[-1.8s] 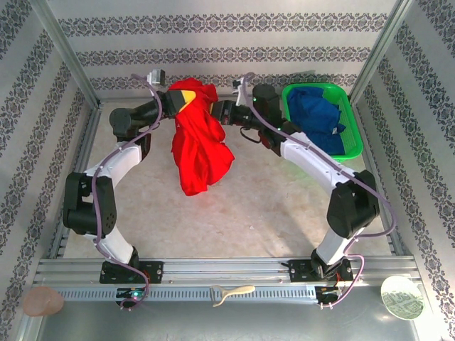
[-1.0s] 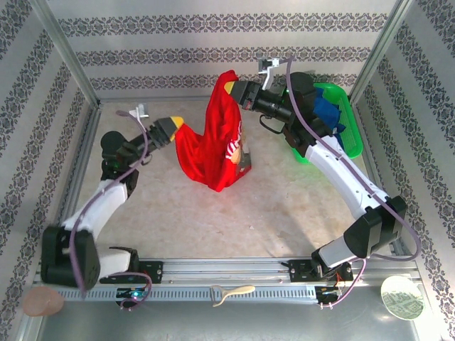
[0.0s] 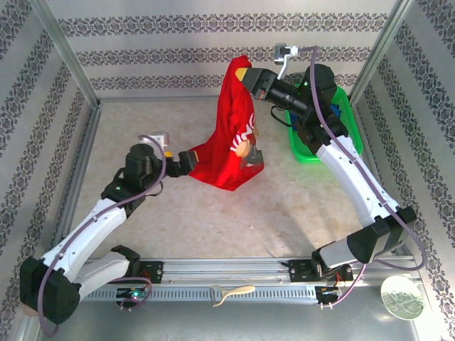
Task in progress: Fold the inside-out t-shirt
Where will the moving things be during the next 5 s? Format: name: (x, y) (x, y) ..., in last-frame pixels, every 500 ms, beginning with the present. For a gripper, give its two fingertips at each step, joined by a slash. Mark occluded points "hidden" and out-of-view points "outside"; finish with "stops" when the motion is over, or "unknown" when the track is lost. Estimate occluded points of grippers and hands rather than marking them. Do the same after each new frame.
red t-shirt: (230, 139) (226, 141) (222, 143) (218, 145) (203, 159) (203, 160) (204, 161) (206, 159) (209, 156) (213, 166) (216, 169)
robot's left gripper: (172, 154)/(194, 154) (196, 151)/(219, 154) (214, 142)/(214, 142) (208, 124)/(208, 124) (207, 122)/(207, 122) (206, 124)/(206, 124) (206, 127)/(206, 127) (206, 127)/(206, 127) (196, 124)/(196, 124) (181, 124)/(185, 119) (209, 150)/(223, 155)
robot's right gripper: (238, 72)/(238, 72) (231, 76)/(231, 76) (242, 81)/(242, 81) (249, 118)/(258, 125) (220, 147)/(234, 143) (217, 144)/(231, 141) (217, 136)/(230, 133) (210, 147)/(222, 145) (230, 140)/(230, 140) (233, 132)/(233, 132) (232, 128)/(232, 128)

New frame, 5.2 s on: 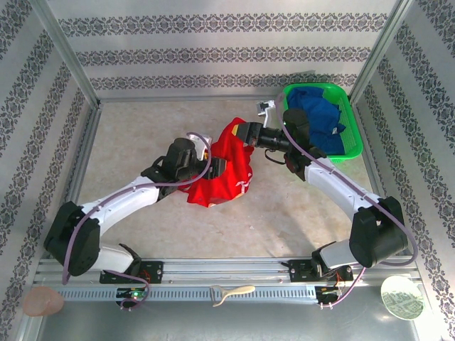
red t-shirt: (216, 169) (217, 167) (216, 163) (213, 159) (212, 160) (211, 160) (213, 160) (214, 160) (216, 162) stops
robot's left gripper: (209, 156)/(224, 161) (223, 143)/(228, 146) (222, 132)/(222, 132) (217, 127)/(217, 127) (216, 126)/(216, 126) (216, 124)/(216, 124) (214, 124)/(214, 124) (210, 124)/(210, 124) (193, 132)/(199, 129) (202, 139)/(214, 141) (199, 145)/(213, 148)
robot's right gripper: (232, 129)/(232, 129) (229, 131)/(229, 131) (239, 131)/(245, 136) (247, 134)/(258, 137) (232, 151)/(238, 153) (242, 153)/(255, 156) (220, 136)/(235, 134) (228, 134)/(228, 134) (224, 128)/(224, 128) (226, 127)/(226, 127) (230, 127)/(230, 127)

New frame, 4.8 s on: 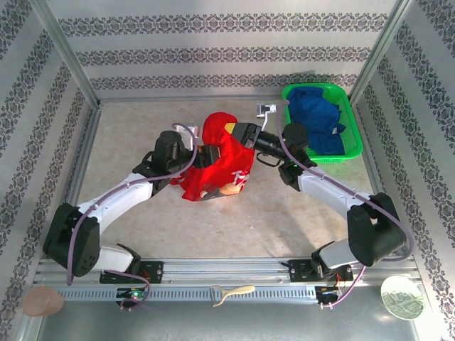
red t-shirt: (218, 161) (220, 164) (220, 166) (220, 167) (219, 168) (218, 170) (218, 170) (222, 168) (221, 173) (221, 174) (219, 170)
robot's left gripper: (205, 148)/(218, 150) (203, 140)/(210, 144) (224, 149)/(229, 152) (231, 144)/(231, 144) (221, 134)/(221, 134) (222, 122)/(222, 122) (222, 116)/(222, 116) (210, 114)/(218, 118) (209, 139)/(222, 142) (219, 141)/(231, 144) (227, 132)/(227, 132)
robot's right gripper: (226, 126)/(226, 126) (232, 130)/(232, 130) (232, 131)/(232, 131) (230, 132)/(230, 132) (232, 131)/(232, 131) (233, 141)/(239, 144) (224, 135)/(238, 131) (237, 134)/(237, 134) (237, 146)/(237, 146) (235, 148)/(235, 148) (241, 164)/(247, 162)

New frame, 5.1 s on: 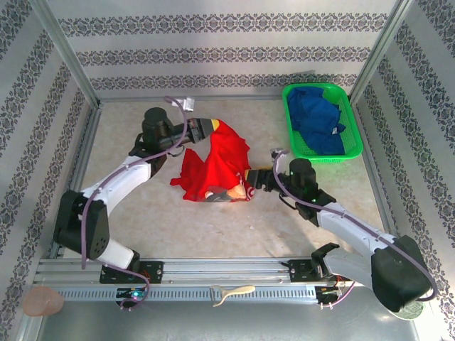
robot's left gripper: (218, 123)/(218, 123) (213, 127)/(213, 127) (208, 135)/(208, 135) (205, 138)/(205, 138) (207, 140)/(207, 140) (207, 140)/(207, 140) (199, 130)/(205, 130) (213, 147)/(222, 154) (220, 145)/(220, 145) (228, 147)/(228, 148) (228, 149)/(227, 149)
robot's right gripper: (246, 171)/(256, 170) (251, 142)/(265, 140) (214, 156)/(217, 155) (223, 182)/(235, 178) (220, 152)/(235, 148) (219, 148)/(219, 148) (222, 139)/(222, 139) (227, 135)/(227, 135) (229, 136)/(229, 136) (239, 127)/(244, 130) (243, 140)/(249, 142)

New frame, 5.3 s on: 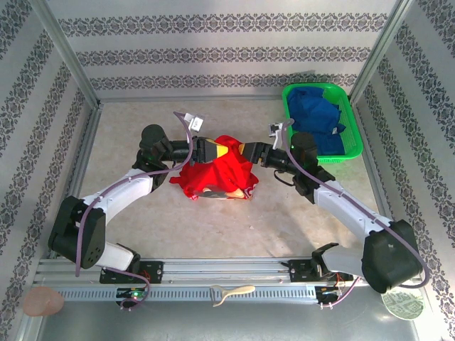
red t-shirt: (218, 171) (218, 170) (225, 170) (235, 142) (254, 131) (261, 129) (249, 140) (241, 151) (236, 159) (236, 159) (241, 157)
robot's left gripper: (227, 149)/(227, 149) (225, 148)/(225, 149) (203, 138)/(204, 140) (207, 161)/(216, 167) (211, 146)/(224, 151) (171, 109)/(180, 109) (197, 164)/(207, 170) (187, 163)/(204, 168) (175, 159)/(199, 162) (173, 168)/(198, 171) (187, 187)/(209, 191)
robot's right gripper: (240, 147)/(248, 148) (243, 147)/(243, 147) (255, 120)/(255, 120) (248, 77)/(248, 77) (264, 25)/(264, 25) (297, 8)/(297, 8) (244, 34)/(244, 34) (217, 90)/(239, 88) (234, 160)/(258, 155) (227, 182)/(234, 182) (229, 127)/(230, 127)

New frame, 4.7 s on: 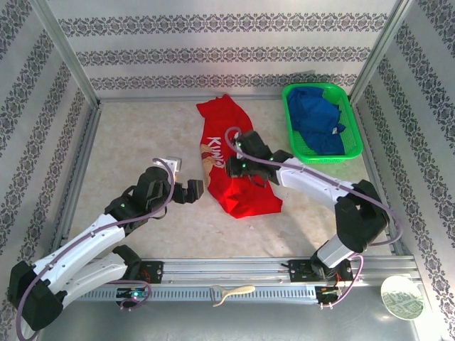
red t-shirt: (236, 159) (244, 156) (235, 156) (230, 164) (226, 173) (223, 178) stops
robot's left gripper: (177, 178)/(201, 182) (200, 181)/(221, 186) (224, 158)/(228, 159) (192, 121)/(192, 121) (185, 144)/(198, 146) (226, 173)/(242, 182) (229, 164)/(229, 164) (222, 163)/(223, 163) (222, 169)/(222, 169) (200, 150)/(206, 150) (209, 161)/(222, 167)
robot's right gripper: (228, 167)/(229, 167) (230, 116)/(231, 116) (246, 103)/(246, 104) (263, 126)/(263, 126) (258, 155)/(259, 155) (241, 160)/(242, 160) (241, 155)/(247, 158) (232, 166)/(247, 167) (231, 162)/(241, 161) (245, 155)/(245, 155) (239, 159)/(239, 159)

